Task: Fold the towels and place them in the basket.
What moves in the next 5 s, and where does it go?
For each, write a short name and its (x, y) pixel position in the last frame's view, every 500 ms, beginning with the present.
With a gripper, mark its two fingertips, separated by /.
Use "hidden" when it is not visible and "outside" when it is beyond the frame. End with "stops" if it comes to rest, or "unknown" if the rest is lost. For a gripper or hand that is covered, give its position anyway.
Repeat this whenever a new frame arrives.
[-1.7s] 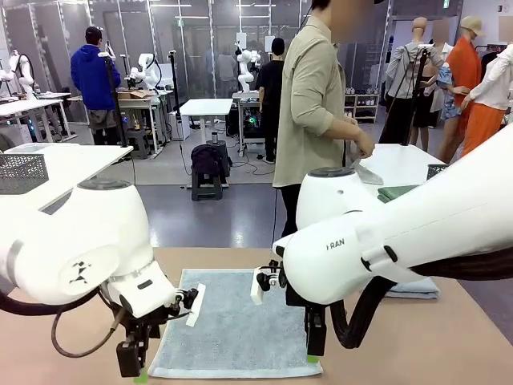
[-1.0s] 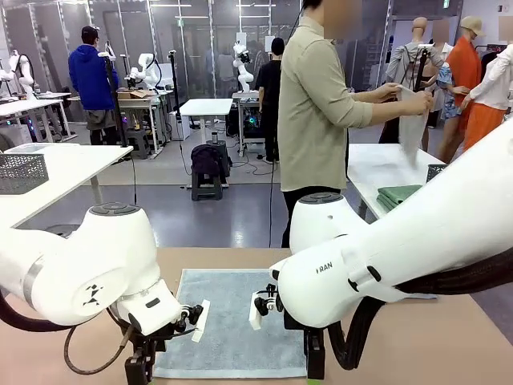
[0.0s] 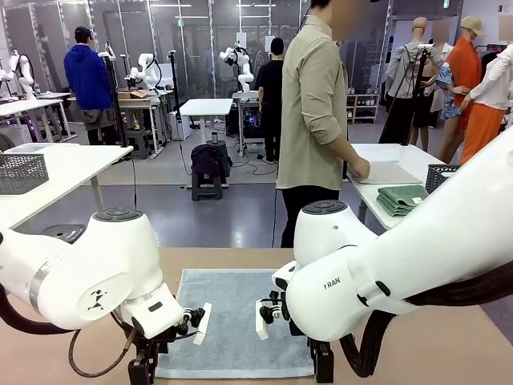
light blue towel: (239, 323) (239, 323) (239, 323) (239, 323) (239, 323) (239, 323) (239, 323) (239, 323) (239, 322) (239, 319) (238, 312)
robot's left gripper: outside/(165, 355) outside/(166, 358) outside/(168, 349) outside/(165, 353) outside/(165, 357) (156, 382)/(164, 359) (160, 374)/(164, 361) (163, 366)/(164, 365) (162, 363)/(163, 362) (161, 358)/(162, 356) (158, 344)/(159, 342)
robot's right gripper: (313, 351)/outside (313, 352)/outside (312, 353)/outside (312, 356)/outside (312, 360)/outside (312, 361)/(315, 381) (312, 363)/(314, 374) (313, 366)/(313, 368) (313, 365)/(313, 368) (312, 358)/(313, 361) (311, 344)/(312, 347)

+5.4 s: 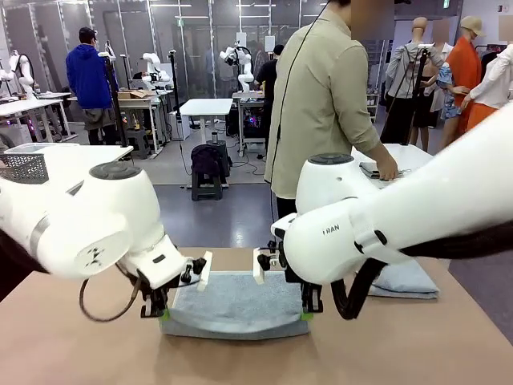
light blue towel: (237, 306) (238, 298) (238, 292) (238, 290) (238, 289) (238, 285) stops
robot's left gripper: (164, 319)/(164, 318) (177, 281)/(177, 280) (179, 267)/(179, 266) (181, 263)/(181, 262) (181, 263)/(182, 262) (182, 257)/(182, 256) (183, 256)/(183, 255) (185, 253)/(185, 252) (187, 260)/(187, 257) (187, 255)/(190, 240) (178, 244)/(180, 221)
robot's right gripper: (306, 319)/(307, 321) (301, 281)/(301, 283) (299, 267)/(300, 269) (297, 261)/(297, 262) (296, 261)/(296, 262) (296, 258)/(296, 260) (295, 255)/(296, 257) (296, 256)/(296, 258) (296, 258)/(296, 263) (295, 244)/(295, 261) (297, 221)/(295, 244)

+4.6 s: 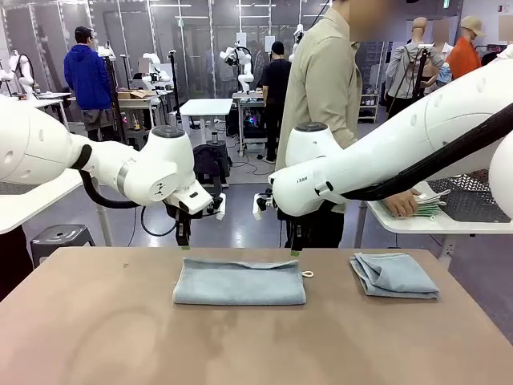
robot's left gripper: (186, 251)/(189, 234) (177, 245)/(179, 222) (166, 238)/(170, 216) (126, 237)/(135, 215) (118, 250)/(129, 230) (125, 250)/(135, 230) stops
robot's right gripper: (295, 238)/(295, 257) (297, 222)/(294, 244) (299, 226)/(280, 241) (311, 239)/(283, 240) (311, 233)/(283, 236) (315, 243)/(284, 239) (315, 265)/(284, 257) (314, 278)/(282, 271) (318, 283)/(286, 276) (316, 284)/(284, 278) (311, 287)/(283, 282)

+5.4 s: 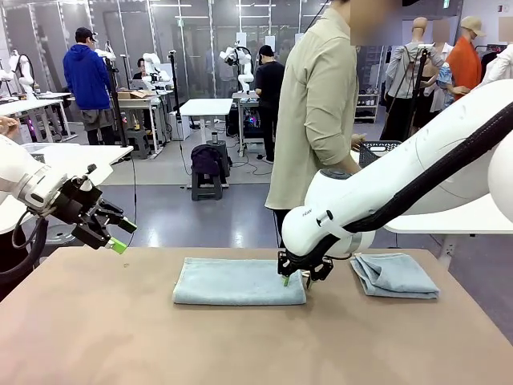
light blue towel: (240, 282) (240, 282) (240, 282) (240, 282) (245, 282) (249, 282) (243, 281) (232, 279) (223, 278) stops
robot's right gripper: (308, 288)/(286, 284) (306, 287)/(290, 285) (301, 287)/(296, 286) (299, 286)/(298, 286) (300, 284)/(299, 284) (306, 268)/(305, 268) (287, 252)/(286, 252) (245, 241)/(244, 242) (209, 253)/(207, 253) (206, 268)/(205, 268) (203, 277)/(197, 277)

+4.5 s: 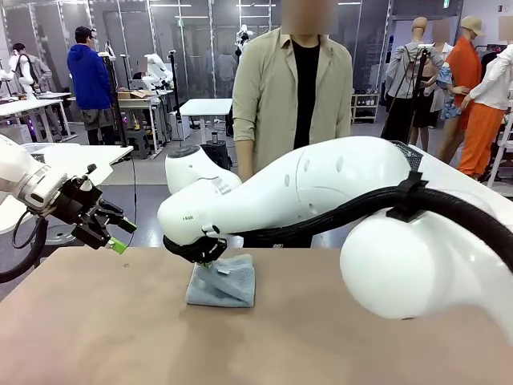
robot's right gripper: (206, 268)/(205, 268) (203, 277)/(197, 277) (205, 267)/(192, 268) (244, 232)/(221, 231) (274, 242)/(250, 238) (275, 242)/(251, 238) (275, 242)/(251, 239) (274, 242)/(250, 239) (267, 254)/(244, 250) (263, 277)/(242, 273) (261, 280)/(241, 276)

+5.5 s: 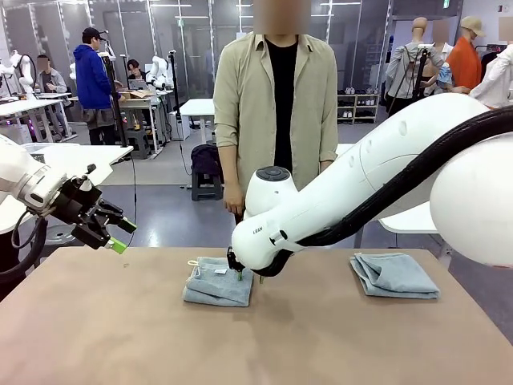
light blue towel: (220, 281) (220, 281) (220, 281) (220, 282) (220, 282) (235, 276) (272, 265) (325, 252) (360, 253) (379, 256) (386, 262)
robot's right gripper: (260, 281)/(240, 277) (257, 283)/(239, 279) (248, 283)/(245, 282) (246, 281)/(245, 281) (246, 281)/(244, 281) (249, 274)/(248, 274) (288, 243)/(287, 242) (334, 224)/(332, 224) (366, 222)/(364, 222) (390, 231)/(389, 231) (405, 249)/(403, 249)

